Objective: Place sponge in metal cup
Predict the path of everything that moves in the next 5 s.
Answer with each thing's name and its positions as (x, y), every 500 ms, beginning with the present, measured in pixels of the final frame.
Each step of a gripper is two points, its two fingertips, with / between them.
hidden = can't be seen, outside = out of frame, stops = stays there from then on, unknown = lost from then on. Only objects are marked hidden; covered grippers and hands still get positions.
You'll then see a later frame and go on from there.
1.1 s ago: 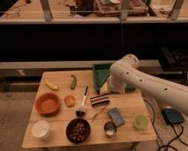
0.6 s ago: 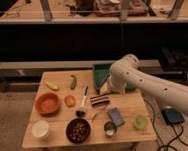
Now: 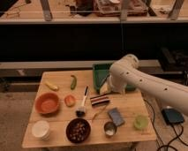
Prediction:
blue-gray sponge: (116, 117) (116, 117) (116, 117) (116, 117) (116, 117) (116, 117) (116, 117) (117, 118) (119, 112) (122, 104) (114, 116)
robot's right gripper: (121, 93)/(101, 94) (121, 93)/(101, 94) (121, 93)/(101, 93) (121, 97)/(103, 99) (122, 104)/(104, 107) (124, 109)/(106, 114) (125, 112)/(107, 117) (120, 115)/(113, 117) (119, 110)/(118, 110) (120, 103)/(118, 103) (112, 115)/(110, 115)

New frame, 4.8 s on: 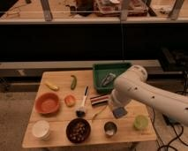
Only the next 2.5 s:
blue-gray sponge: (117, 108) (110, 127) (110, 129) stops
robot's right gripper: (115, 108)/(114, 108) (107, 125)/(106, 125) (110, 126)/(103, 129) (115, 125)/(100, 130) (119, 122)/(97, 130) (120, 121)/(98, 129)

